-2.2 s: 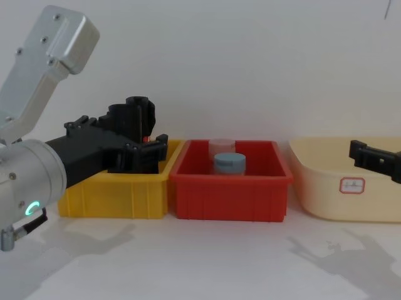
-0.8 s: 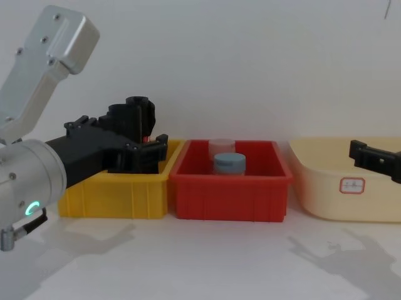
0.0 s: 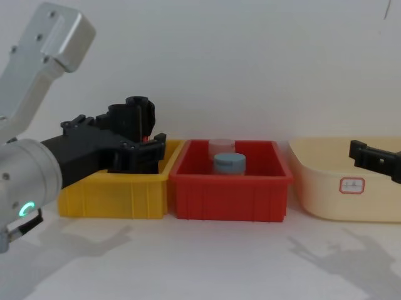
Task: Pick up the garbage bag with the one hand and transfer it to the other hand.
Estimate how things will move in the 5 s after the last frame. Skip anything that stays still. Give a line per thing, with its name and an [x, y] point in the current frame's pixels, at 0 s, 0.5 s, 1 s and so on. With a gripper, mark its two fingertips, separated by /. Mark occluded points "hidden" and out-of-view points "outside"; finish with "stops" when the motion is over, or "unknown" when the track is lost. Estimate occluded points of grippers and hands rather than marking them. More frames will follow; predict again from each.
black garbage bag roll: [125, 154] [125, 154] [125, 154] [125, 154] [125, 154] [125, 154] [125, 154] [127, 153] [130, 153] [134, 148] [140, 118]
robot's left gripper: [114, 119]/[166, 139] [73, 117]/[128, 131] [52, 111]/[105, 122] [51, 120]/[100, 131] [77, 123]/[120, 135] [96, 119]/[135, 132] [115, 124]/[151, 136] [132, 130]/[157, 137] [140, 132]/[155, 137] [143, 132]/[156, 136] [154, 102]/[166, 108]
robot's right gripper: [351, 143]/outside [351, 143]/outside [351, 143]/outside [351, 143]/outside [351, 143]/outside [351, 143]/outside [351, 143]/outside [351, 143]/outside [351, 143]/outside [351, 140]/outside [352, 93]/outside

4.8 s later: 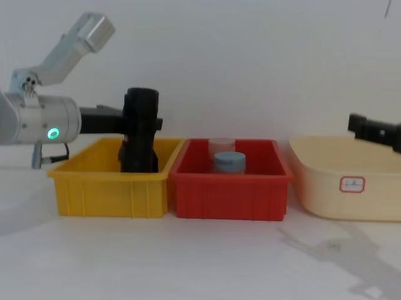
black garbage bag roll: [138, 139] [141, 86] [161, 56] [202, 50] [247, 62] [271, 76] [296, 91] [303, 93] [315, 94] [324, 98] [328, 100]
robot's left gripper: [151, 119]/[163, 124] [156, 66]/[168, 74] [176, 25]/[188, 32] [215, 14]/[227, 14] [262, 32]/[274, 28] [295, 47]/[306, 43] [312, 59]/[323, 55] [321, 61]/[332, 57] [335, 61]/[345, 57] [348, 64]/[358, 60] [352, 66]/[362, 61]
robot's right gripper: [349, 118]/outside [355, 57]/outside [356, 50]/[396, 32] [356, 91]/[383, 59] [339, 134]/[367, 98] [313, 150]/[344, 115] [301, 149]/[333, 117] [296, 153]/[328, 124] [291, 148]/[323, 122] [286, 144]/[316, 124] [291, 138]/[308, 127]

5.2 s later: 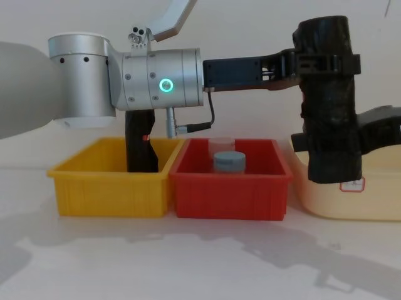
black garbage bag roll: [328, 100] [328, 99] [336, 83] [347, 63] [351, 47] [360, 89] [380, 157] [392, 178] [387, 178] stops
robot's left gripper: [353, 66]/[363, 61] [352, 68]/[369, 60] [337, 69]/[364, 53] [303, 58]/[329, 39] [254, 49]/[281, 31] [214, 48]/[246, 35] [175, 48]/[212, 39] [149, 47]/[189, 40] [135, 48]/[176, 41] [119, 53]/[161, 45] [113, 55]/[156, 46]
robot's right gripper: [291, 138]/[307, 127] [291, 137]/[308, 127] [297, 121]/[315, 112] [314, 95]/[333, 87] [323, 77]/[342, 68] [331, 69]/[351, 59] [328, 69]/[363, 50] [327, 69]/[366, 47] [313, 81]/[350, 57] [286, 104]/[318, 81] [248, 122]/[282, 105]

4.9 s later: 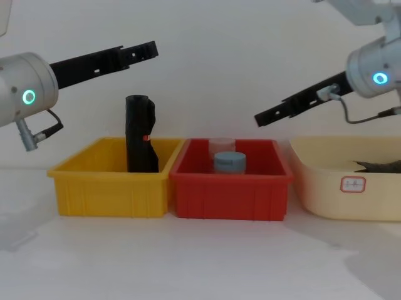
toothpick jar with blue lid: [229, 177] [229, 177] [229, 177] [229, 177] [230, 177] [232, 176] [234, 173] [236, 157] [256, 104] [303, 69] [337, 118]
robot's right gripper: [255, 118]/[288, 100] [231, 137]/[265, 121] [218, 141]/[253, 125] [215, 152]/[249, 136] [212, 162]/[247, 146] [213, 166]/[245, 152] [216, 166]/[240, 155] [217, 155]/[241, 145] [237, 91]/[263, 88] [292, 39]/[319, 41] [324, 67]/[357, 68]

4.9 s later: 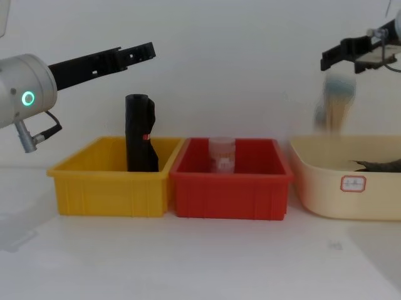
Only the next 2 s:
toothpick jar with blue lid: [336, 104] [341, 173] stops
robot's right gripper: [321, 62]/[351, 64] [329, 74]/[369, 76] [333, 77]/[372, 80] [349, 107]/[386, 107] [354, 124]/[389, 122]

